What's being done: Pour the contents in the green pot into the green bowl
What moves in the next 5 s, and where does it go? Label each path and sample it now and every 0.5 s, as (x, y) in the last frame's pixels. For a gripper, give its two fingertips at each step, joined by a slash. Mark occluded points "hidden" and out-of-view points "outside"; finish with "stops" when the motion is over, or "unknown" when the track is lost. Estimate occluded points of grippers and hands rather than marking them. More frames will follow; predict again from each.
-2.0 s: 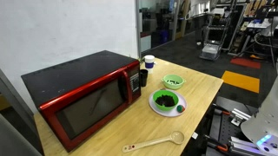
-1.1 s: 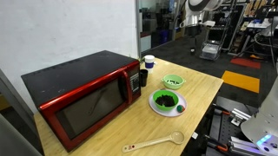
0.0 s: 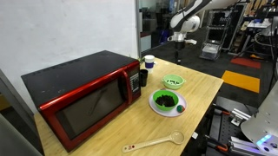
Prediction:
gripper: (177, 63)/(179, 65) (177, 63)/(179, 65) (175, 65)/(177, 68) (173, 68)/(175, 72) (173, 71)/(175, 76) (171, 71)/(174, 76) (169, 73)/(172, 77) (169, 73)/(171, 78) (169, 74)/(171, 77) (170, 76)/(170, 77) (171, 75)/(172, 76)

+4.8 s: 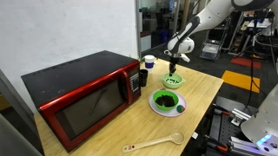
light green pot with handles: (173, 81) (177, 79) (178, 75) (178, 72) (179, 69) (179, 70) (179, 70) (178, 70) (173, 71) stops
small dark beans: (172, 81) (176, 79) (177, 76) (178, 73) (179, 70) (179, 71) (179, 71) (178, 71) (173, 72) (173, 75) (173, 77)
gripper: (171, 75)/(171, 76) (174, 74)/(174, 74) (174, 68)/(175, 68) (175, 63)/(175, 64) (176, 63)/(177, 64) (176, 64)/(176, 64) (176, 64)/(176, 64) (175, 64)/(176, 65) (171, 65)/(171, 65) (168, 61)/(168, 62) (167, 62)/(167, 63)

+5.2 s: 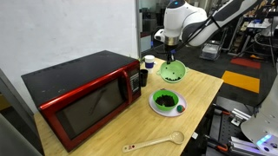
light green pot with handles: (173, 71) (173, 73) (171, 75) (168, 75) (166, 75) (165, 74) (166, 74) (167, 73) (168, 74) (168, 74) (167, 70)
small dark beans: (173, 78) (172, 80) (170, 82) (166, 83) (164, 83) (164, 80) (165, 80) (166, 79) (166, 80) (166, 80) hidden
gripper: (168, 62)/(168, 63) (169, 63)/(169, 64) (167, 65)/(167, 66) (163, 64)/(163, 65) (161, 65)/(161, 66) (160, 62)/(161, 63) (162, 62)/(162, 63) (162, 62)/(163, 63) (162, 62)/(163, 64) (162, 62)/(163, 64) (161, 58)/(161, 59)

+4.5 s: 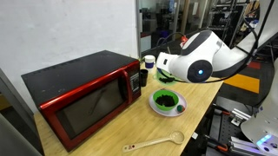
light green pot with handles: (168, 74) (167, 70) (167, 67) (166, 69) (168, 69) (168, 67) (169, 67) (170, 67) (171, 65) (173, 65) (176, 65)
small dark beans: (166, 80) hidden hidden hidden hidden hidden (165, 101) stops
gripper: (162, 62)/(163, 64) (160, 58)/(161, 59) (158, 57)/(158, 59) (157, 61)/(158, 62) (159, 62)/(160, 63) (160, 61)/(161, 61) (161, 61)/(162, 61) (162, 61)/(163, 62) (162, 58)/(163, 59) (166, 57)/(166, 58) (171, 54)/(171, 56)

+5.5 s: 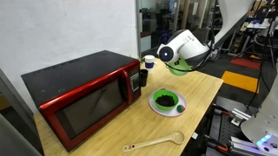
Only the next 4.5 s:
light green pot with handles: (179, 65) (181, 68) (179, 71) (177, 75) (175, 79) stops
gripper: (176, 56)/(176, 57) (179, 59)/(179, 60) (179, 63)/(179, 64) (178, 68)/(178, 68) (177, 72)/(177, 73) (178, 69)/(176, 73) (173, 60)/(170, 67) (165, 61)/(163, 69) (165, 62)/(163, 70) (165, 70)/(163, 76)

